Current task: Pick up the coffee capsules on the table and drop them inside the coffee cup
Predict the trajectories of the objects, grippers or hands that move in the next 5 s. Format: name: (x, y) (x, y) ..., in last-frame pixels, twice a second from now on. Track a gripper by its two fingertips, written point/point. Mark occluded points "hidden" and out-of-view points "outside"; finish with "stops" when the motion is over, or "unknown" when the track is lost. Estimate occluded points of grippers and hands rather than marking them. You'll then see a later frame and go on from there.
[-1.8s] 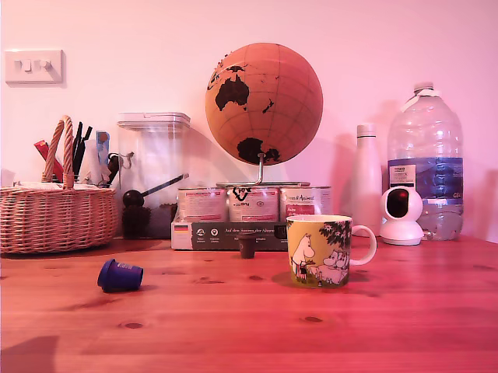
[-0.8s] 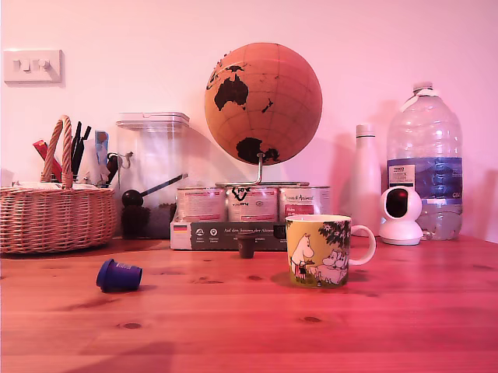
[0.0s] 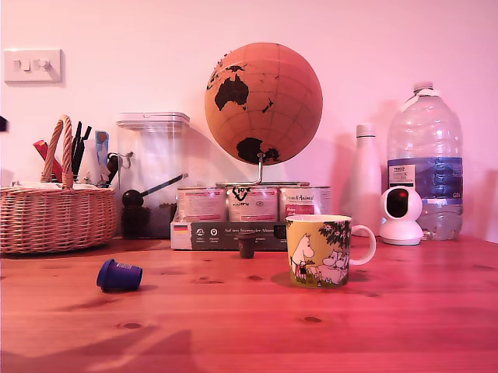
blue coffee capsule: (120, 277) (120, 277) (120, 277) (120, 277) (120, 277) (120, 277) (120, 277) (120, 277) (120, 277) (120, 277) (130, 271)
gripper: outside outside/(28, 161) (4, 194)/(60, 181) (30, 203)/(88, 195) (43, 229)/(100, 224) (63, 244)/(119, 240) (85, 253)/(140, 248) (95, 271)/(149, 268) (92, 284)/(147, 281) (104, 282)/(138, 280) (113, 282)/(145, 282)

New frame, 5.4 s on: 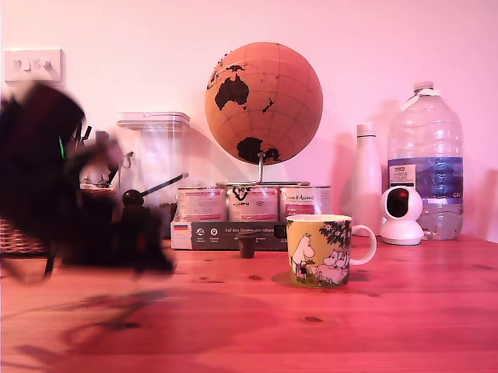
blue coffee capsule: (149, 260) (162, 207) (174, 154) (188, 130) (203, 102) (225, 87) (265, 104) (277, 121) (289, 150) (302, 182) hidden
gripper: (137, 280)/(165, 279) (174, 178)/(195, 168) (172, 157)/(192, 143) (191, 140)/(210, 125) (200, 116)/(221, 100) (229, 104)/(250, 88) (266, 116)/(288, 100) (282, 145)/(305, 132) (301, 169)/(327, 159) (306, 201)/(332, 195) (303, 213)/(329, 209)

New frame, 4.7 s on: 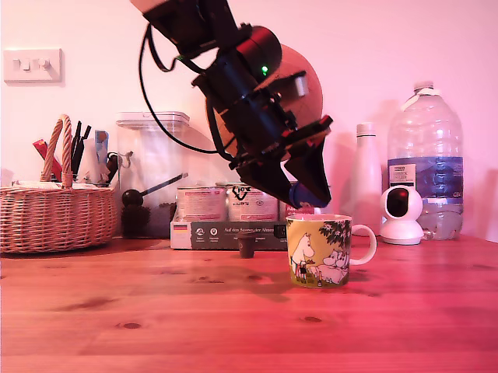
gripper: (304, 209)/(330, 204) (303, 214)/(330, 210) (294, 214)/(338, 208) (292, 219)/(328, 215) (306, 171)/(316, 169) (297, 131)/(298, 130) (271, 96)/(272, 95) (229, 113)/(230, 113) (206, 140)/(207, 140) (185, 170)/(185, 170) (168, 175)/(185, 171)

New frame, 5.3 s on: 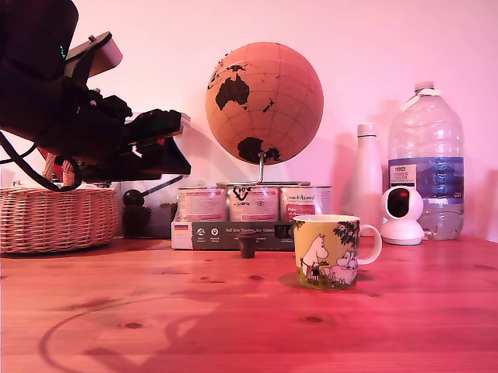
gripper: (156, 175)/(189, 168) (150, 161)/(191, 152) (164, 193)/(203, 187) (181, 199)/(218, 194) (196, 210)/(232, 207) (205, 227)/(240, 225) (217, 236)/(250, 233) (217, 226)/(248, 220) (227, 248)/(257, 241) (227, 237)/(257, 231) (235, 237)/(265, 230)

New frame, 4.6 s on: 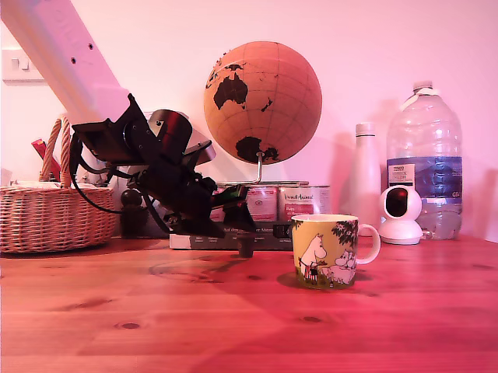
brown coffee capsule: (247, 246) (247, 246) (247, 236) (247, 225) (247, 213) (247, 201) (249, 175) (243, 147) (249, 130) (267, 126) (282, 115)
gripper: (227, 238)/(257, 231) (235, 240)/(266, 233) (238, 245)/(259, 240) (252, 245)/(266, 242) (242, 244)/(255, 241) (240, 186)/(253, 182) (256, 167)/(268, 163) (239, 141)/(252, 134) (235, 132)/(248, 123) (256, 125)/(270, 117) (271, 119)/(287, 112)

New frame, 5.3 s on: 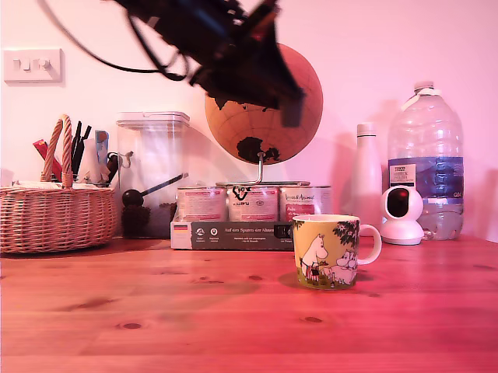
brown coffee capsule: (291, 109) (312, 151) (324, 186) (322, 209) (323, 216) hidden hidden hidden hidden hidden hidden
gripper: (282, 105)/(298, 96) (308, 145)/(324, 138) (321, 194)/(338, 190) (316, 214)/(333, 211) (317, 212)/(336, 209) (309, 212)/(351, 205) (317, 194)/(348, 187) (322, 139)/(328, 137) (285, 126)/(285, 126) (213, 125)/(213, 125) (145, 178)/(145, 178)

